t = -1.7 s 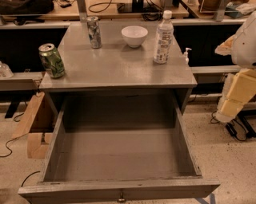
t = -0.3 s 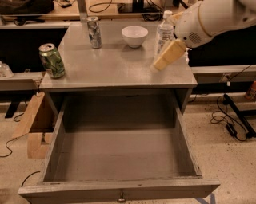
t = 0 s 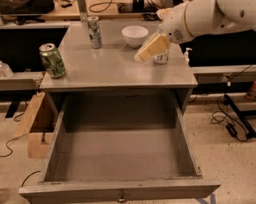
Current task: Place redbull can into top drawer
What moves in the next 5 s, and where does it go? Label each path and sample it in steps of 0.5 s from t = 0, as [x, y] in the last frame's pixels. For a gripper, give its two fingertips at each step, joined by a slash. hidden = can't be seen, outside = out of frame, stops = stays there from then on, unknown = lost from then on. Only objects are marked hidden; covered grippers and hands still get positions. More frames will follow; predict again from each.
robot gripper: [137, 59]/[158, 13] [128, 57]/[152, 13] [119, 52]/[143, 11] [110, 45]/[133, 7] [98, 36]/[123, 4] [91, 31]/[120, 4] [86, 29]/[117, 7] [83, 28]/[115, 9] [82, 27]/[113, 10] [79, 27]/[110, 12] [76, 28]/[105, 16]

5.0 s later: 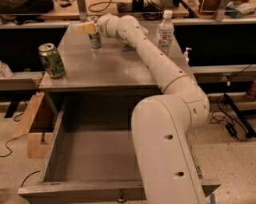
silver and blue Red Bull can: [94, 32] [96, 31] [98, 29] [101, 26] [105, 20] [100, 30] [94, 40] [88, 47] [87, 54] [88, 63] [89, 85]
robot gripper: [76, 28]/[105, 16] [81, 26]/[104, 17] [86, 24]/[103, 17] [89, 20]/[103, 15] [93, 15]/[108, 8] [87, 27]/[103, 16] [80, 37]/[96, 23] [73, 44]/[91, 28] [72, 52]/[90, 35] [73, 61]/[90, 45] [74, 85]/[90, 69]

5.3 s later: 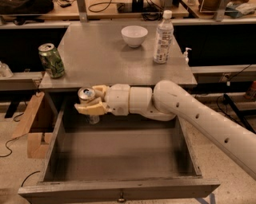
silver and blue Red Bull can: [89, 105] [94, 119] [98, 126] [101, 129] [101, 129] [101, 129] [100, 131] stops
robot gripper: [75, 106]/[90, 89] [81, 121]/[94, 104] [86, 128]/[98, 113] [89, 131]/[100, 116] [89, 130]/[101, 116] [90, 129]/[101, 116] [88, 133]/[96, 114] [90, 141]/[102, 111] [93, 149]/[107, 108] [100, 144]/[111, 102] [110, 147]/[119, 102]

